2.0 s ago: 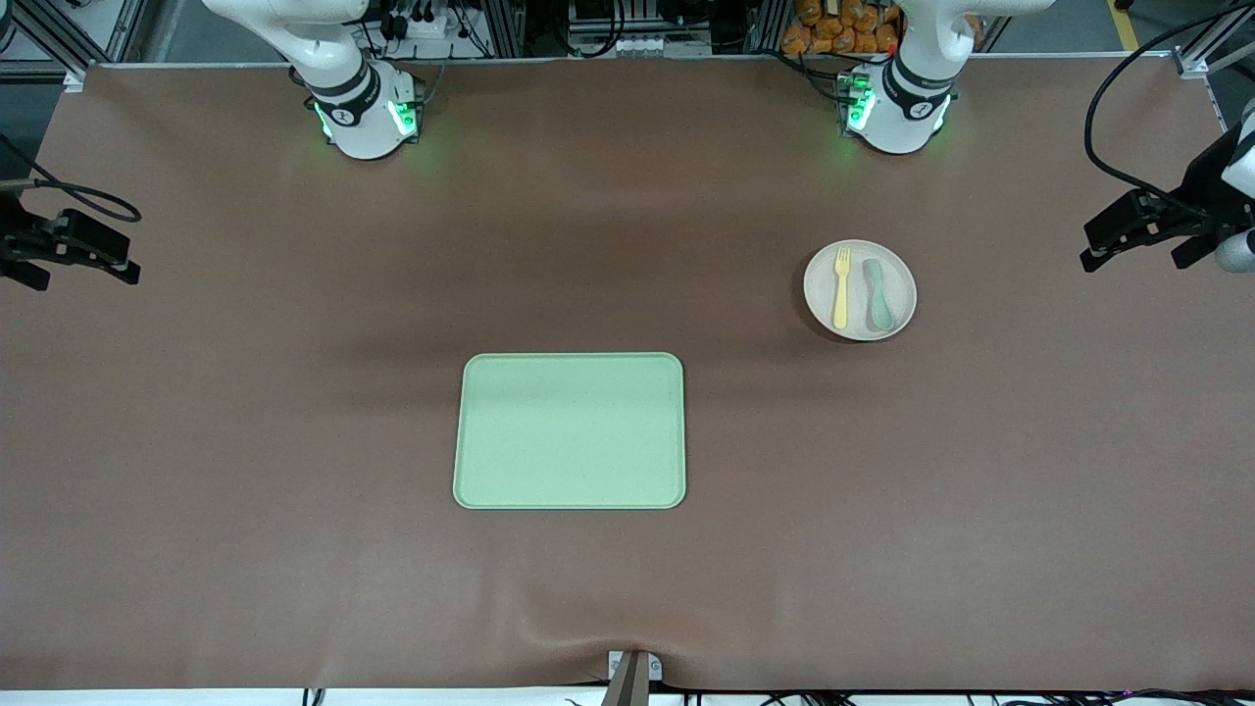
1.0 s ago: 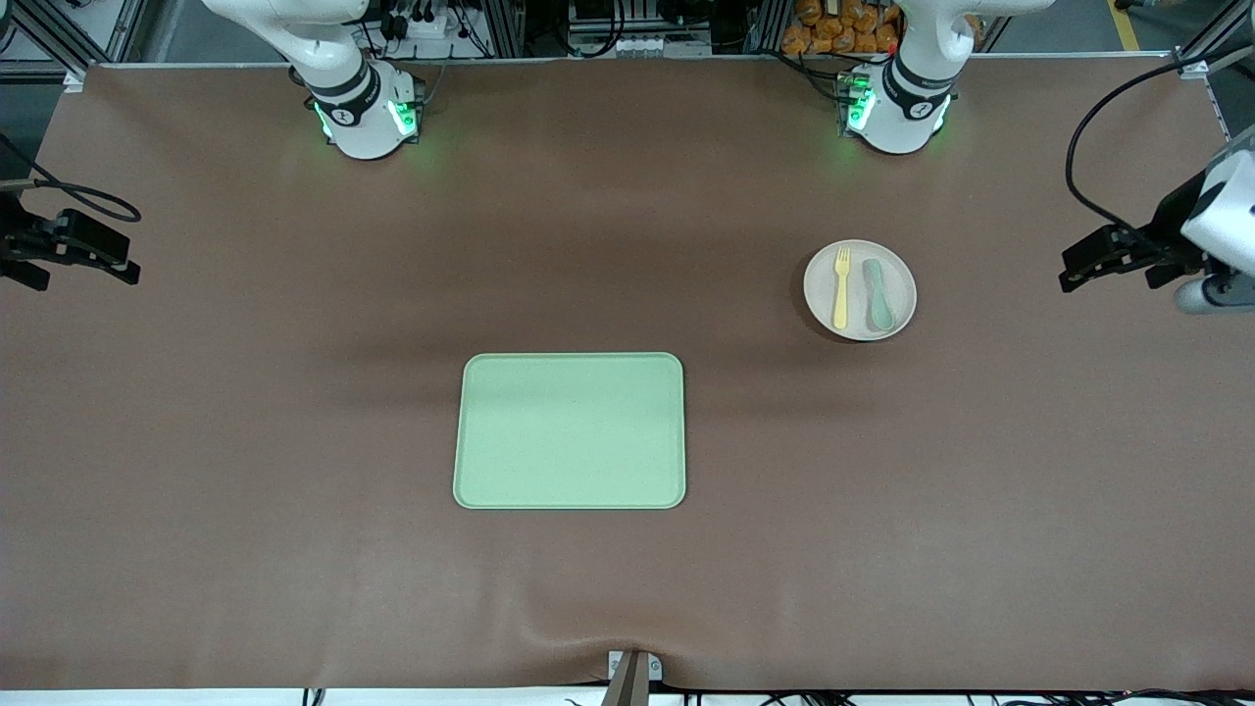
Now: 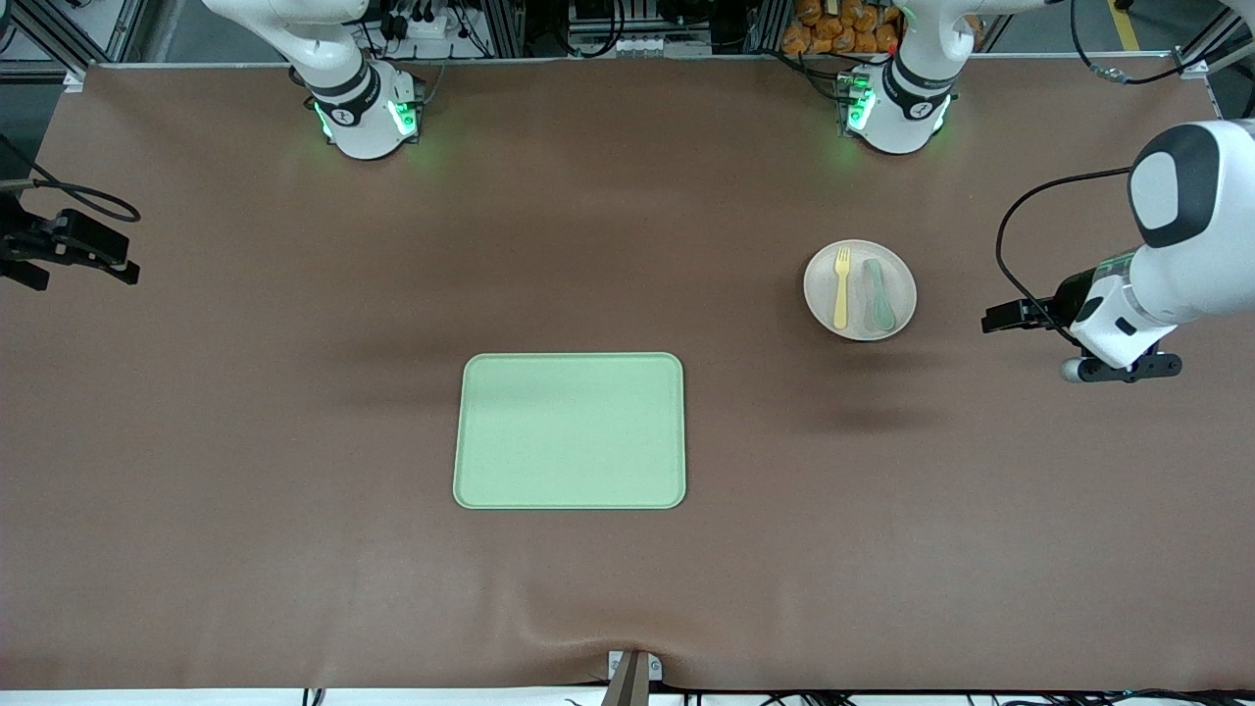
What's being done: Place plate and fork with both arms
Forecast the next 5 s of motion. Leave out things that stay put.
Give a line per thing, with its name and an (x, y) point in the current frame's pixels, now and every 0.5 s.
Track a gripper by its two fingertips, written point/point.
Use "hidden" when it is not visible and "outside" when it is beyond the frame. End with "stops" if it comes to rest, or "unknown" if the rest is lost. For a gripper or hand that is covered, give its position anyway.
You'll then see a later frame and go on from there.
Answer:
round beige plate: (859, 290) (859, 290) (859, 290) (859, 290) (859, 290) (859, 290) (859, 290) (857, 292) (854, 296) (850, 304) (820, 321)
yellow fork: (841, 288) (841, 288) (841, 288) (841, 288) (841, 288) (841, 288) (841, 288) (838, 290) (836, 294) (830, 300) (800, 317)
grey-green spoon: (878, 294) (878, 294) (878, 294) (878, 294) (878, 294) (878, 294) (878, 294) (877, 296) (875, 298) (870, 306) (841, 325)
robot's left gripper: (987, 327)/(1044, 323) (962, 317)/(1013, 319) (942, 302)/(987, 306) (913, 296)/(953, 298) (895, 298)/(927, 302) (896, 299)/(919, 302) (899, 299)/(911, 301) (901, 299)/(906, 300) (901, 298)/(903, 298) (901, 307)/(903, 308) (868, 325)/(870, 325)

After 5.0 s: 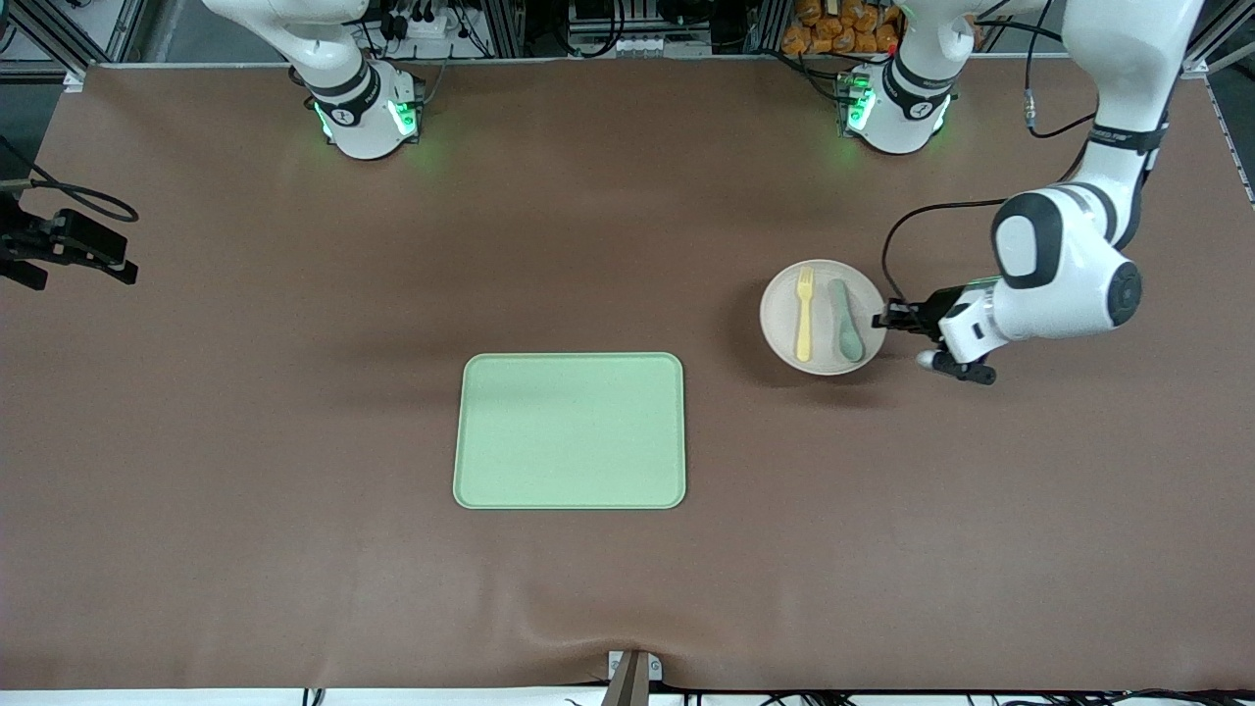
round beige plate: (824, 318) (771, 361) (690, 383) (627, 402) (594, 426) (584, 422) (577, 412) stops
yellow fork: (804, 314) (751, 359) (673, 381) (609, 402) (578, 426) (569, 421) (563, 411) stops
grey-green spoon: (845, 322) (792, 363) (714, 383) (650, 398) (618, 422) (607, 419) (599, 411) stops
robot's left gripper: (873, 324)/(875, 324) (822, 362)/(825, 362) (745, 381)/(747, 381) (677, 392)/(680, 392) (642, 417)/(645, 417) (621, 403)/(624, 403) (624, 414)/(638, 414) (610, 429)/(660, 427) (711, 442)/(772, 442) (819, 460)/(883, 464) (904, 434)/(971, 441)
robot's right gripper: (46, 281)/(131, 276) (46, 281)/(131, 276) (46, 281)/(131, 276) (48, 281)/(132, 276) (77, 285)/(160, 275) (171, 316)/(248, 298) (202, 352)/(278, 332) (321, 399)/(367, 382) (377, 409)/(421, 391) (472, 410)/(510, 398) (501, 414)/(538, 406)

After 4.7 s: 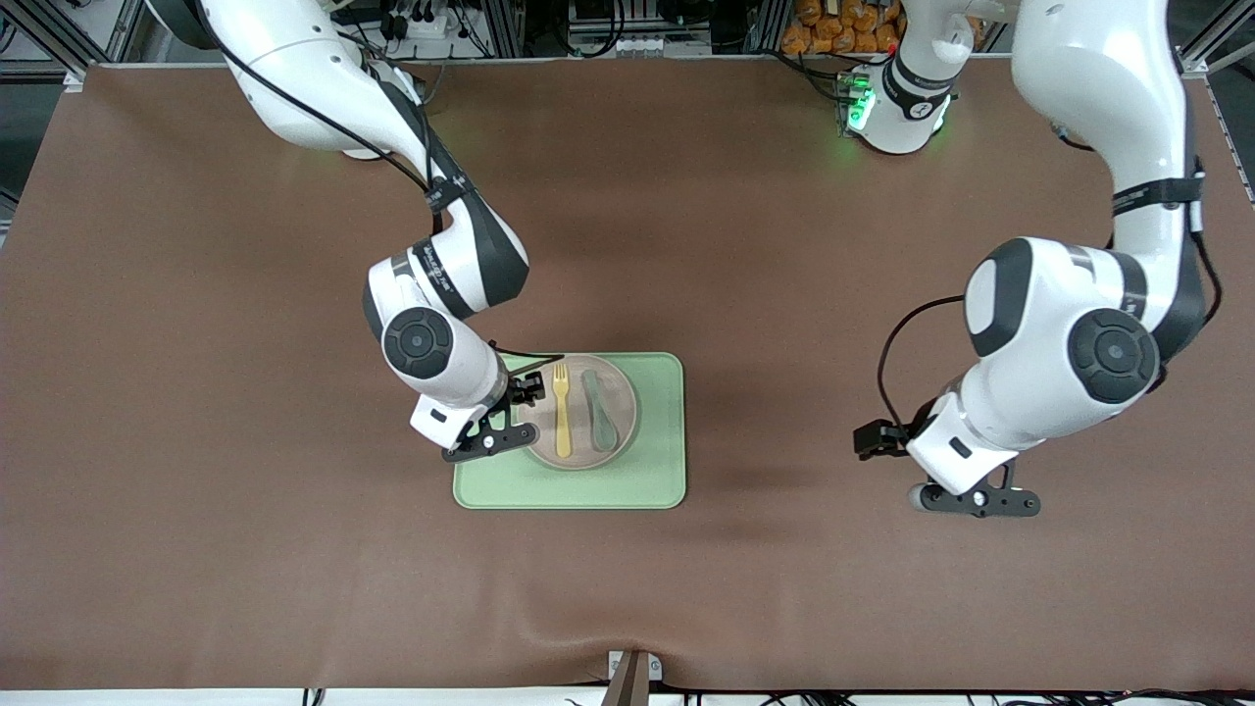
yellow fork: (563, 410) (563, 411) (563, 412) (563, 413) (563, 413) (563, 415) (549, 427) (501, 445) (481, 449) (492, 442) (504, 436)
robot's left gripper: (863, 454)/(929, 458) (916, 378)/(988, 387) (889, 286)/(966, 291) (941, 277)/(1019, 276) (1024, 304)/(1104, 300) (1063, 301)/(1147, 297) stops
robot's right gripper: (492, 411)/(529, 401) (529, 409)/(565, 404) (539, 406)/(574, 401) (546, 401)/(580, 396) (551, 402)/(580, 397) (563, 402)/(567, 401) (557, 413)/(562, 412) (499, 435)/(505, 435) (474, 433)/(479, 432) (499, 421)/(504, 419) (473, 432)/(509, 422)

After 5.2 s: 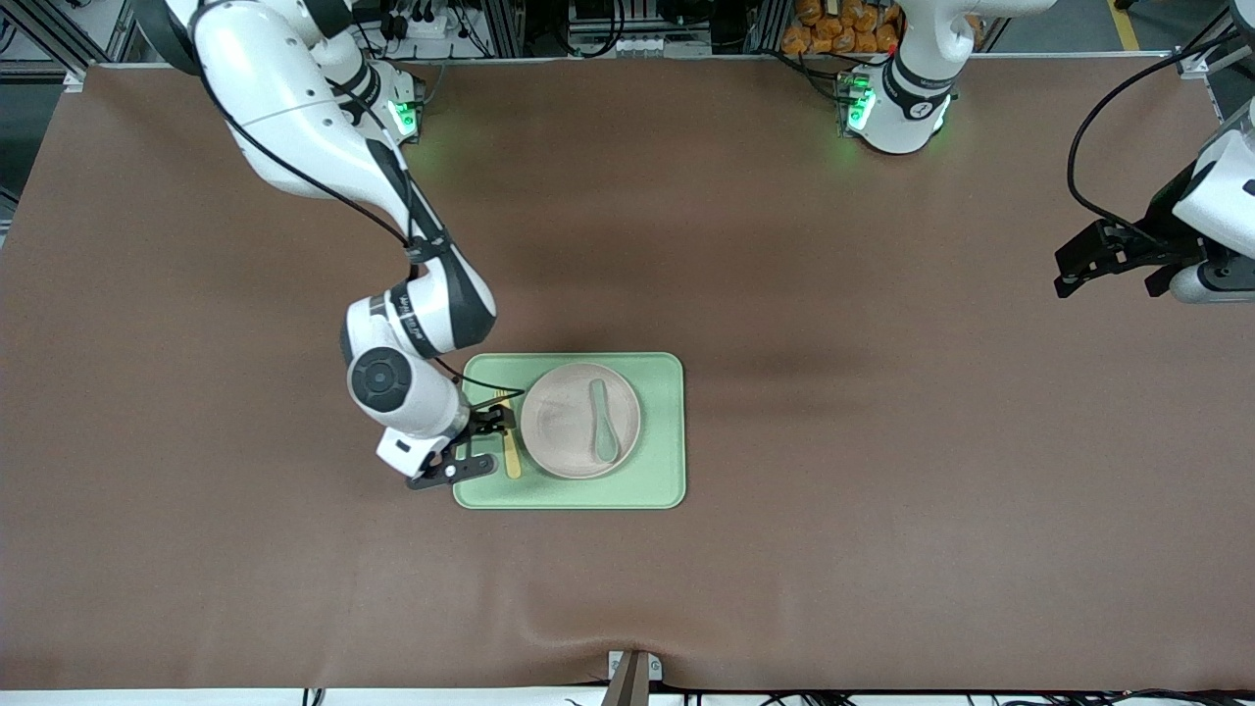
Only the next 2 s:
robot's right gripper: (452, 442)/(502, 430) (344, 454)/(403, 448) (185, 365)/(252, 363) (90, 239)/(166, 233) (54, 208)/(134, 203)

